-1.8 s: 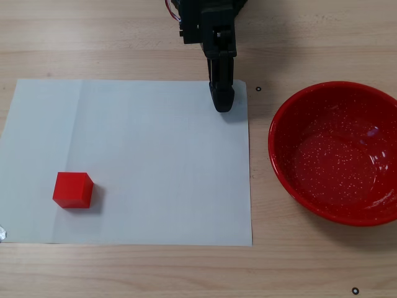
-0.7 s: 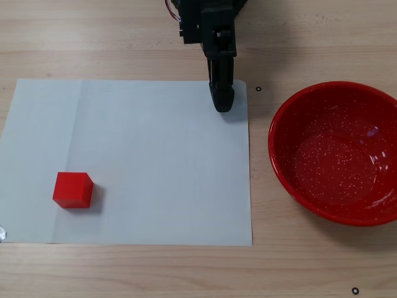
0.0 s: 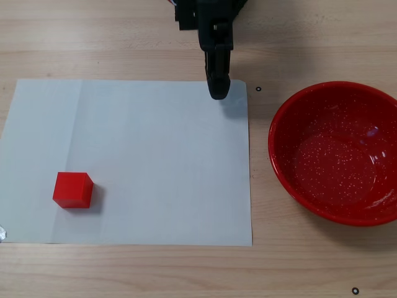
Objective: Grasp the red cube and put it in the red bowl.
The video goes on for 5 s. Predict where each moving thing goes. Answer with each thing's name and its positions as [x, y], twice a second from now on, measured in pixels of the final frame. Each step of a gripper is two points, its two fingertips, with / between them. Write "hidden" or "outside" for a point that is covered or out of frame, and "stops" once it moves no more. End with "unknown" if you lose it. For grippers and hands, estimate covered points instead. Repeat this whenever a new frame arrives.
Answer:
black robot gripper: [218, 97]/[218, 93] [207, 84]/[208, 79] [172, 94]/[174, 89] [137, 103]/[140, 99] [102, 113]/[105, 108] [76, 138]/[80, 132] [64, 159]/[71, 141] [53, 183]/[66, 144] [55, 208]/[76, 138] [68, 218]/[86, 144] [71, 222]/[89, 149]

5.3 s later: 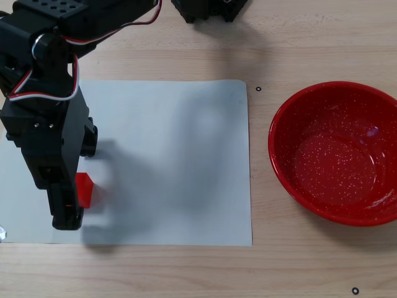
red cube: [73, 190] [73, 190] [74, 187] [76, 182] [83, 168] [103, 135] [144, 111] [211, 104] [286, 94] [348, 97] [358, 154]
black robot gripper: [68, 227]/[87, 155] [69, 225]/[86, 160] [71, 218]/[85, 168] [73, 209]/[83, 171] [81, 195]/[90, 157] [103, 163]/[110, 125] [151, 137]/[151, 100] [227, 127]/[215, 93] [306, 112]/[278, 83] [371, 102]/[329, 78] [375, 113]/[330, 90]

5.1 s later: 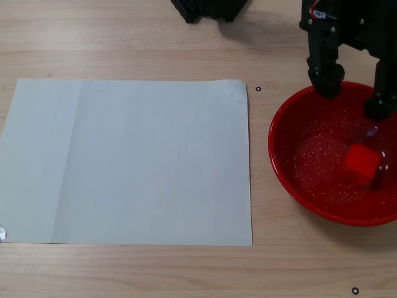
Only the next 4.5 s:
black robot gripper: [376, 115]/[330, 92] [351, 100]/[333, 90] [292, 76]/[286, 72] [233, 65]/[230, 61] [215, 90]/[215, 85] [215, 115]/[215, 110] [218, 113]/[217, 108] [220, 110]/[220, 106] stops

